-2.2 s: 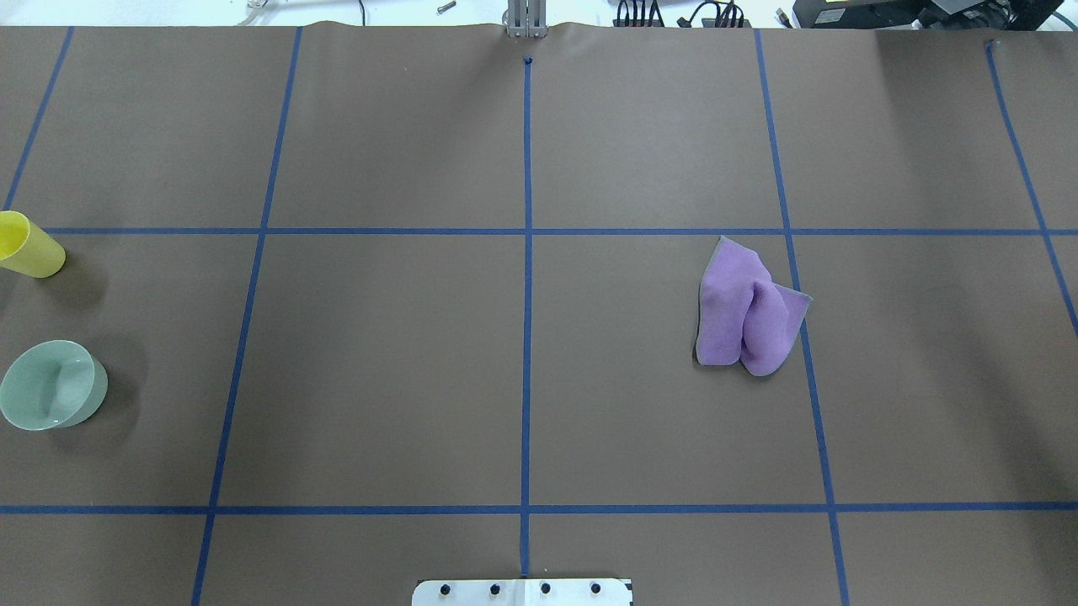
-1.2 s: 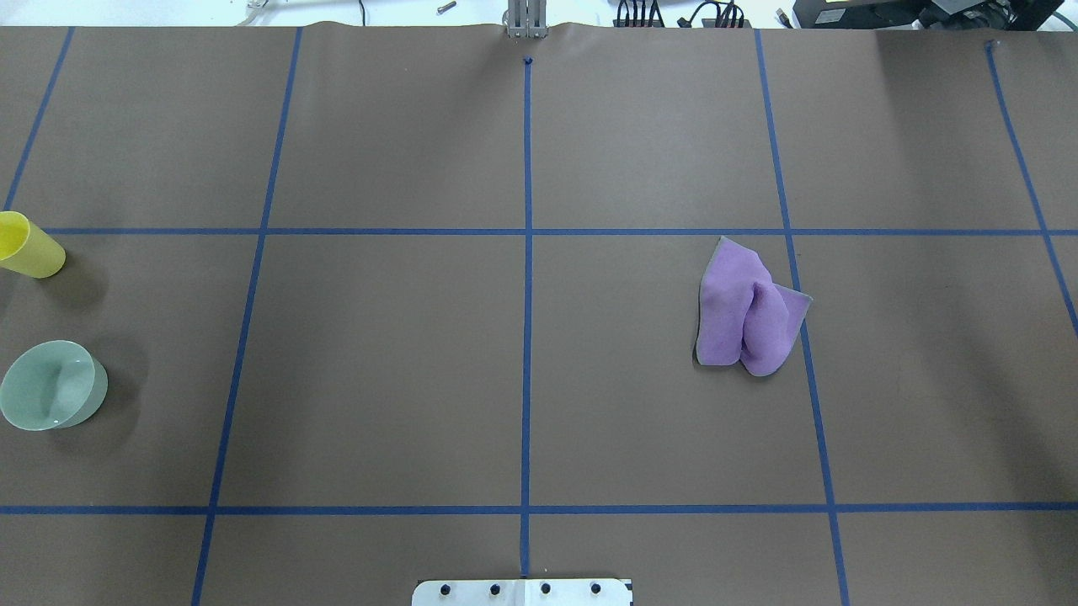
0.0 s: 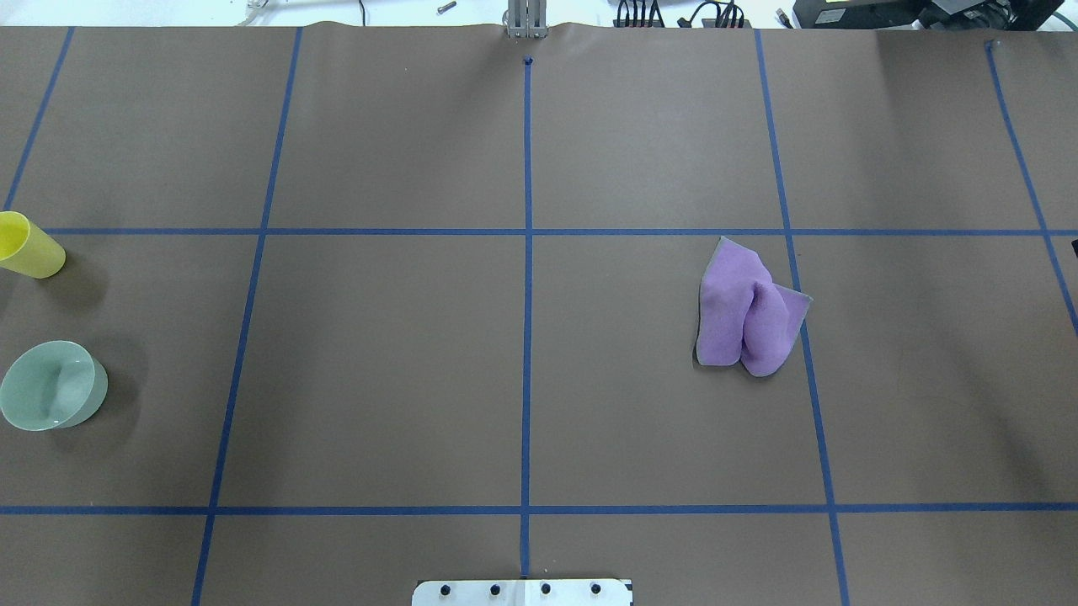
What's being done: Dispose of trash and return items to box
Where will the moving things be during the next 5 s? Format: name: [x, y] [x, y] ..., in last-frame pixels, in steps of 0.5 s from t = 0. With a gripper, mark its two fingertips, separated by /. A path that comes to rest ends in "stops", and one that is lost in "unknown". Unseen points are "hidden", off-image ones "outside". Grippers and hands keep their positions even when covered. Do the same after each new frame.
purple cloth: [748, 310] [748, 310] [748, 310] [753, 310] [758, 310] [837, 278] [1004, 264] hidden hidden hidden hidden
left gripper: outside outside outside outside outside outside outside outside [41, 361]/[22, 366] [44, 383]/[18, 386] [33, 385]/[23, 388]
right gripper: [1073, 242]/[1076, 256] [963, 238]/[968, 253] [842, 252]/[846, 265] [809, 263]/[812, 274] [776, 274]/[778, 283] [841, 238]/[843, 247] [1007, 222]/[1011, 232] outside outside outside outside

